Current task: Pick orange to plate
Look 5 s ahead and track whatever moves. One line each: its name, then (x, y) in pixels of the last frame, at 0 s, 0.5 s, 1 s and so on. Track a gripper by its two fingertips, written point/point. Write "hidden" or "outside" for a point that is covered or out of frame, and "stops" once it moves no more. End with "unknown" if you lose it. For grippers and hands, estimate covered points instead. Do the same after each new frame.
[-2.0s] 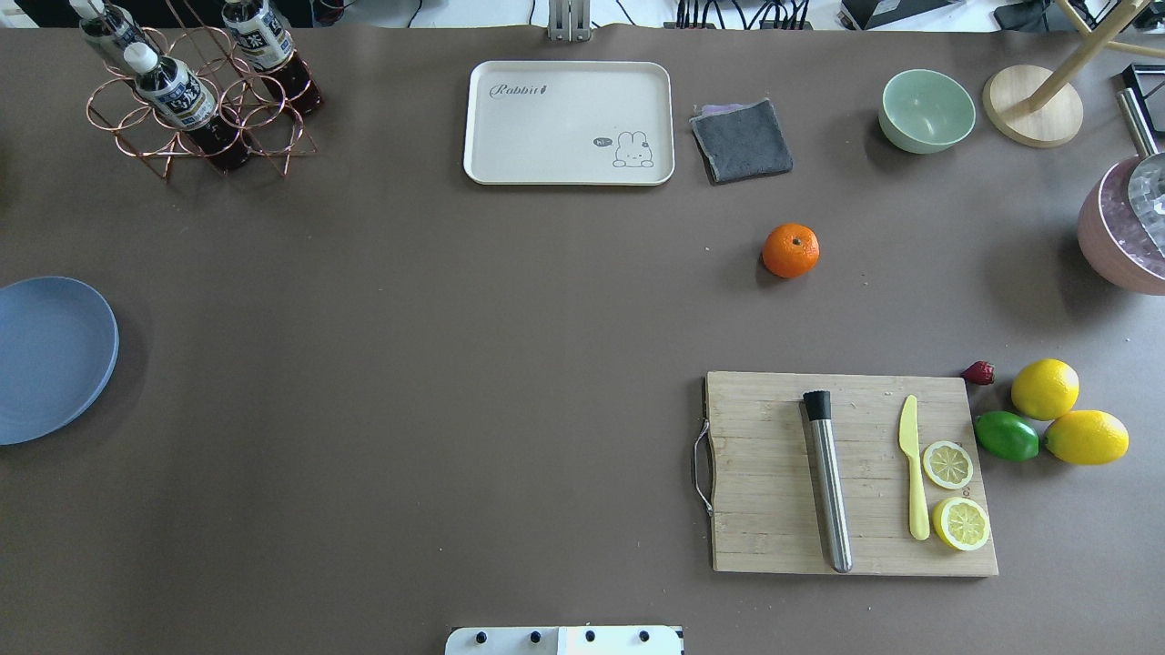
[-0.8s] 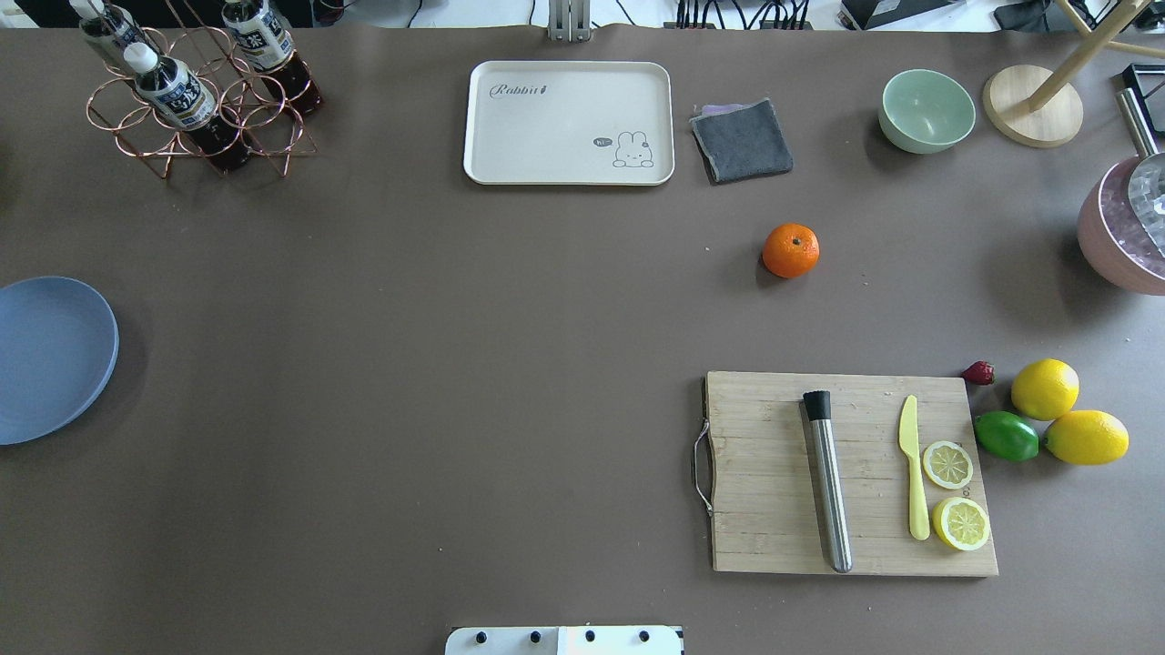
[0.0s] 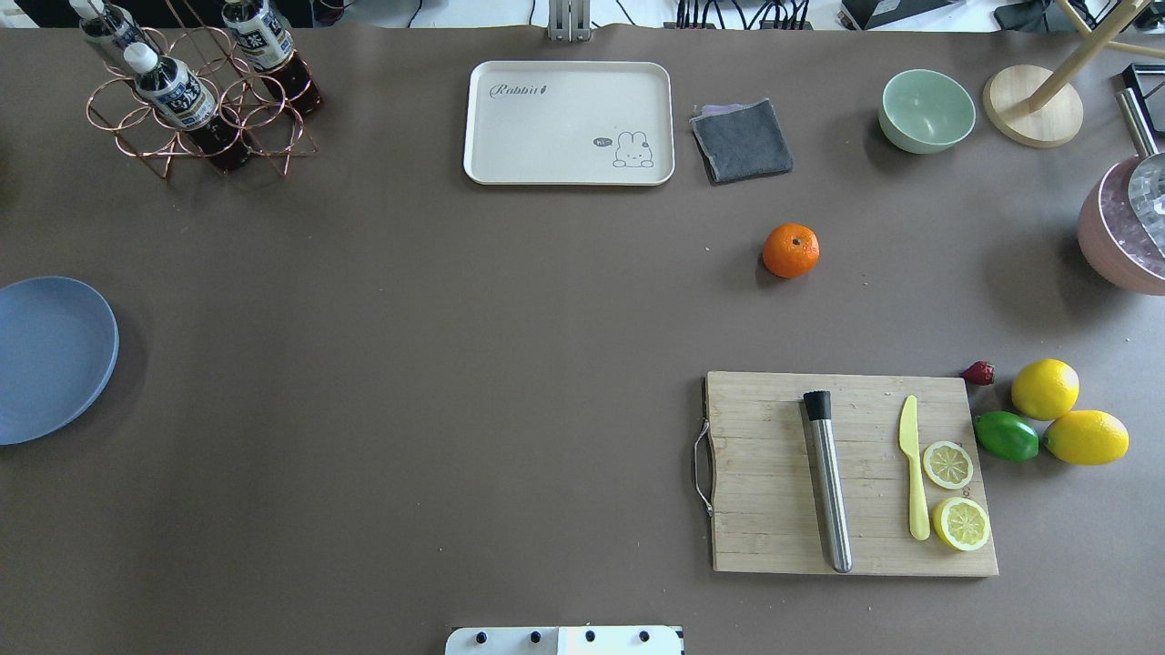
blue plate: (26, 360) (26, 360) (26, 360) (26, 360) (26, 360) (26, 360) (38, 349) (105, 314) (236, 302) (426, 337) (545, 360)
robot's left gripper: outside outside outside outside outside outside outside (20, 300)/(22, 300) (168, 294)/(170, 293) (393, 344)/(395, 343) (469, 376)/(471, 376)
robot's right gripper: outside outside outside outside outside outside outside outside outside (984, 226)/(1049, 218) (837, 251)/(901, 243)

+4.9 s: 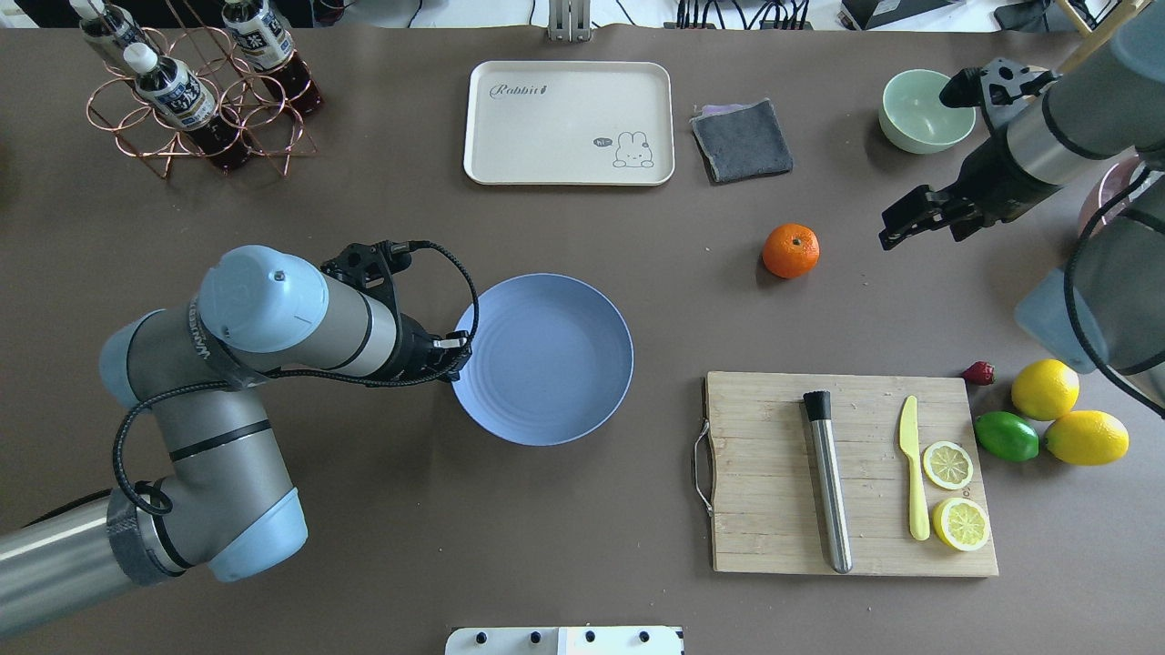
blue plate: (542, 358) (566, 373) (575, 378) stops
orange: (790, 251) (790, 251) (790, 251) (788, 251) (767, 239) (686, 303) (628, 350) (584, 386) stops
robot's left gripper: (466, 375)/(468, 374) (490, 385)/(493, 384) (472, 390)/(513, 380) (459, 391)/(522, 375) (459, 389)/(522, 373) (430, 358)/(493, 343) (395, 334)/(457, 322) (392, 334)/(455, 322) (393, 335)/(456, 324) (392, 332)/(455, 321) (329, 299)/(399, 291)
robot's right gripper: (848, 250)/(912, 242) (778, 248)/(839, 240) (765, 241)/(823, 232) (761, 256)/(808, 248) (739, 244)/(787, 237) (633, 321)/(686, 321) (563, 381)/(618, 381) (554, 383)/(608, 384) (557, 381)/(615, 382) (562, 351)/(630, 354) (736, 280)/(806, 282)

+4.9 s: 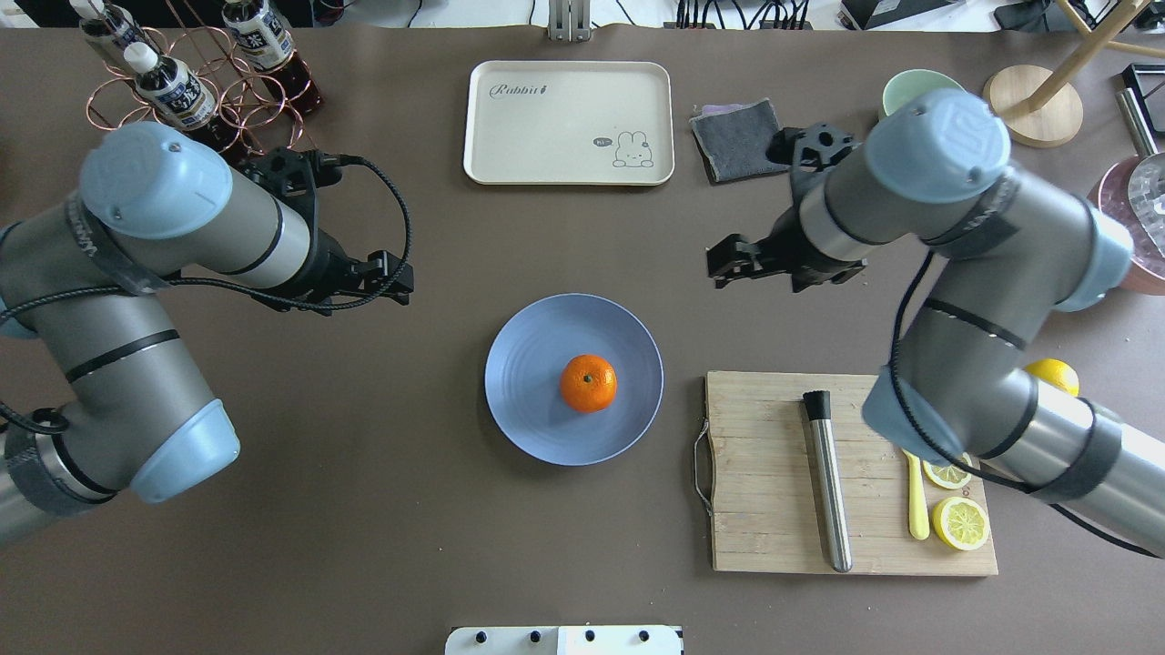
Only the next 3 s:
robot's left gripper: (341, 303)/(410, 294) (177, 256)/(251, 256) outside/(25, 253) outside outside stops
robot's right gripper: (708, 284)/(778, 287) (1010, 281)/(1078, 266) outside outside outside outside outside

